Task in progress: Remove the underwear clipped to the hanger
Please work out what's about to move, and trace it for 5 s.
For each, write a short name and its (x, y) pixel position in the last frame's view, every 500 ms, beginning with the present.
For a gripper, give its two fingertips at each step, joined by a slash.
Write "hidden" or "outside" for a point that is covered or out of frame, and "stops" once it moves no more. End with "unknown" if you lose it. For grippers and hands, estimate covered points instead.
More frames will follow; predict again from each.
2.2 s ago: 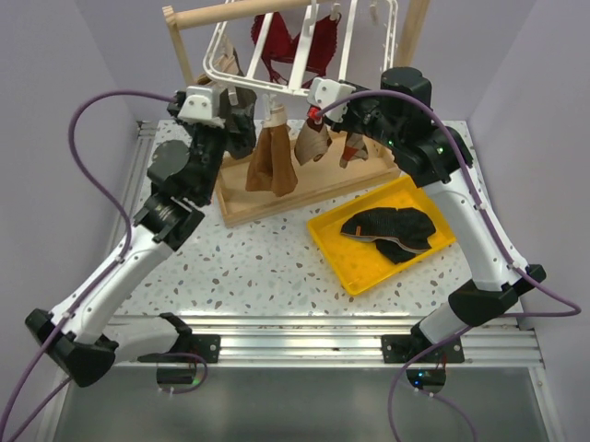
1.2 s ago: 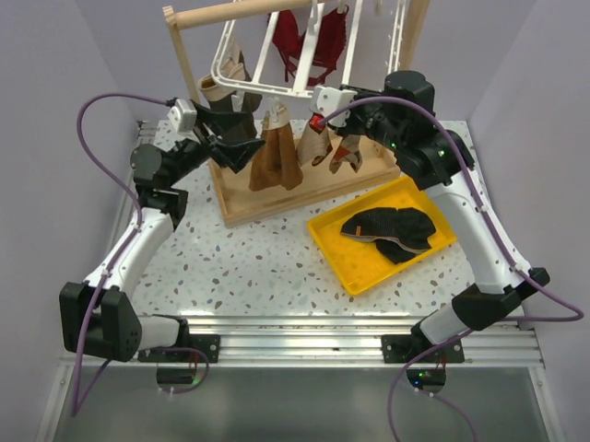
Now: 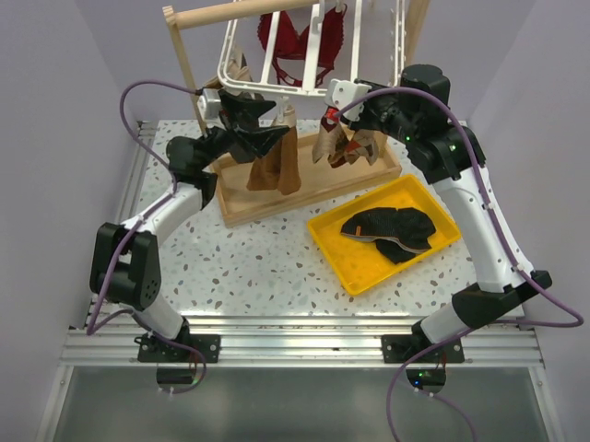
brown underwear with beige waistband: (276, 156) (291, 157) (285, 158) (289, 163) (286, 196) (286, 204) stops
olive-grey underwear with beige waistband: (241, 109) (238, 109) (236, 109) (238, 110) (239, 110) (237, 112) (240, 119) (243, 127) (242, 127) (239, 125) (235, 125)
red bra: (301, 41) (300, 41) (300, 41) (300, 42) (300, 42) (298, 42) (294, 43) (289, 46) stops
beige and red patterned underwear: (345, 144) (337, 146) (337, 145) (338, 145) (342, 142) (339, 145) (345, 143) (353, 137) (356, 136) (356, 137) (351, 140)
robot's left gripper: (275, 103)/(288, 126) (281, 103)/(290, 119) (283, 92)/(291, 106) (289, 96)/(292, 103) (288, 95)/(291, 101) (273, 109)/(285, 122) (232, 149)/(260, 164) (209, 182)/(241, 194) (188, 198)/(222, 202) (184, 207)/(217, 208) (180, 208)/(214, 208)
robot's right gripper: (354, 99)/(358, 88) (354, 100)/(358, 88) (353, 99)/(358, 88) (354, 99)/(358, 87) (354, 99)/(359, 87) (354, 99)/(359, 87) (352, 118)/(368, 77) (361, 172)/(366, 122) (339, 250)/(325, 213) (293, 251)/(292, 224) (290, 240)/(290, 222)

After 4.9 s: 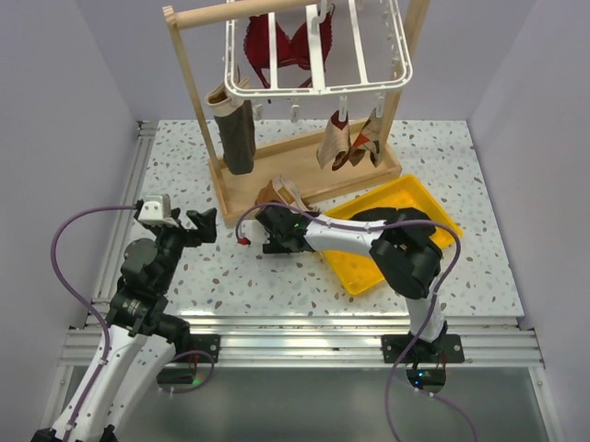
brown underwear with beige waistband: (286, 204) (286, 204) (291, 196) (373, 217) (382, 224) (382, 232) stops
olive-grey underwear with beige waistband: (233, 125) (245, 120) (232, 122) (244, 118) (236, 119) (239, 117) (238, 118) (240, 115) (240, 116) (237, 107) (252, 123)
white clip hanger: (315, 41) (318, 41) (314, 41) (318, 41) (315, 41) (316, 41) (315, 41) (316, 41) (315, 40) (315, 39) (328, 37)
red bra: (288, 44) (295, 41) (293, 43) (299, 41) (297, 43) (299, 42) (299, 42) (301, 41) (301, 40) (300, 41) (299, 50)
beige and red patterned underwear: (350, 141) (355, 136) (350, 136) (348, 139) (346, 141) (346, 140) (344, 144) (347, 142) (345, 142) (343, 141) (363, 143)
robot's left gripper: (180, 208)/(214, 208) (179, 208)/(213, 209) (179, 207)/(213, 209) (180, 190)/(215, 196) (191, 177)/(226, 189) (201, 184)/(234, 201) (206, 188)/(238, 207) (207, 188)/(238, 207) (208, 187)/(239, 206) (211, 182)/(242, 203) (223, 142)/(252, 167)
robot's right gripper: (290, 241)/(290, 223) (290, 227)/(290, 226) (307, 175)/(307, 175) (381, 184)/(381, 184) (400, 205)/(405, 199) (382, 197)/(389, 153) (320, 134)/(329, 91) (313, 102)/(324, 66) (314, 95)/(320, 74) (321, 93)/(323, 81) (346, 83)/(349, 71)

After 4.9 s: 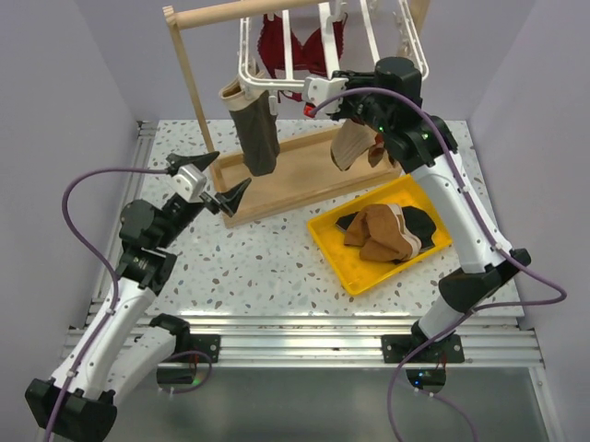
olive-grey underwear with beige waistband: (253, 123) (250, 120) (249, 121) (248, 122) (253, 126) (254, 126) (253, 123) (254, 114) (265, 116) (253, 127) (263, 137)
red bra: (300, 51) (293, 47) (292, 47) (290, 47) (290, 49) (290, 49) (291, 50) (294, 49) (294, 50) (290, 50) (286, 53)
beige and red patterned underwear: (363, 144) (358, 138) (358, 140) (359, 143) (363, 142) (359, 141) (362, 140) (367, 141) (369, 138) (371, 136) (376, 136)
robot's left gripper: (220, 153)/(249, 177) (232, 103)/(261, 130) (240, 83)/(267, 108) (231, 76)/(259, 99) (235, 69)/(259, 88) (244, 69)/(259, 80) (248, 71)/(253, 75) (210, 86)/(239, 106) (228, 100)/(253, 117) (237, 82)/(261, 98) (238, 68)/(261, 83)
robot's right gripper: (344, 84)/(347, 72) (345, 86)/(348, 74) (344, 86)/(347, 75) (344, 86)/(347, 75) (344, 86)/(347, 74) (344, 85)/(348, 74) (344, 85)/(348, 74) (349, 85)/(353, 72) (356, 84)/(360, 70) stops

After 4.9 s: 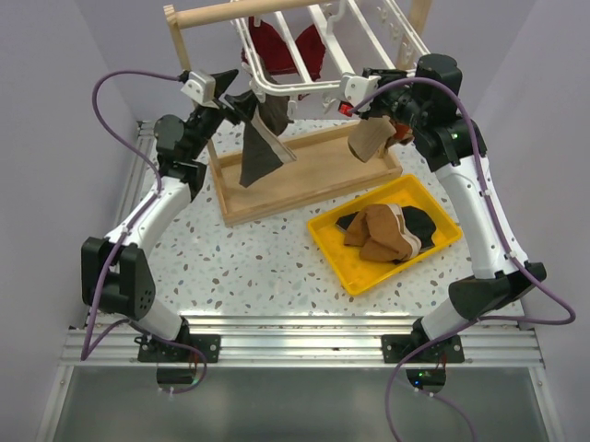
olive-grey underwear with beige waistband: (265, 136) (254, 145) (265, 156) (263, 179) (263, 182) (263, 182) (263, 182) (263, 182) (263, 179) (264, 178) (269, 185)
red bra: (286, 52) (286, 53) (286, 53) (284, 54) (279, 50) (282, 46) (283, 47) (292, 43) (296, 44) (305, 38) (303, 42)
beige and red patterned underwear: (377, 136) (372, 136) (376, 137) (375, 137) (372, 135) (375, 135) (365, 136) (361, 136) (358, 139) (354, 138) (350, 141)
robot's left gripper: (238, 71)/(262, 85) (243, 63)/(266, 75) (247, 54)/(271, 62) (254, 52)/(262, 54) (237, 63)/(270, 73) (214, 100)/(251, 112) (214, 154)/(248, 161) (245, 187)/(271, 179) (248, 191)/(265, 177) (256, 191)/(256, 191) (263, 176)/(263, 176)
robot's right gripper: (360, 83)/(364, 70) (359, 83)/(363, 70) (359, 84)/(363, 71) (358, 84)/(363, 71) (357, 94)/(366, 67) (356, 104)/(372, 59) (399, 154)/(427, 108) (405, 233)/(433, 207) (399, 241)/(429, 221) (400, 239)/(431, 221) (411, 233)/(445, 219)

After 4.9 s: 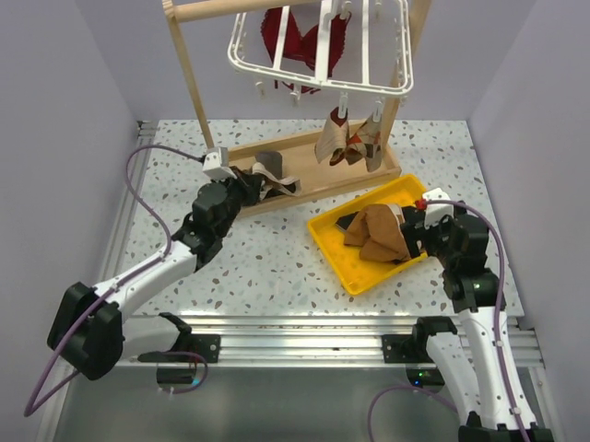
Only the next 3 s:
olive-grey underwear with beige waistband: (265, 180) (298, 220) (350, 240) (360, 250) (357, 249) stops
robot's left gripper: (261, 175)/(261, 175) (290, 184)/(290, 184) (362, 204)/(362, 204) (370, 247)/(370, 248) (348, 218)/(366, 245) (251, 203)/(284, 219) (159, 216)/(193, 207)
robot's right gripper: (410, 233)/(444, 219) (420, 228)/(457, 218) (430, 225)/(467, 218) (437, 223)/(476, 219) (435, 224)/(474, 221) (445, 206)/(486, 206) (457, 205)/(497, 215)

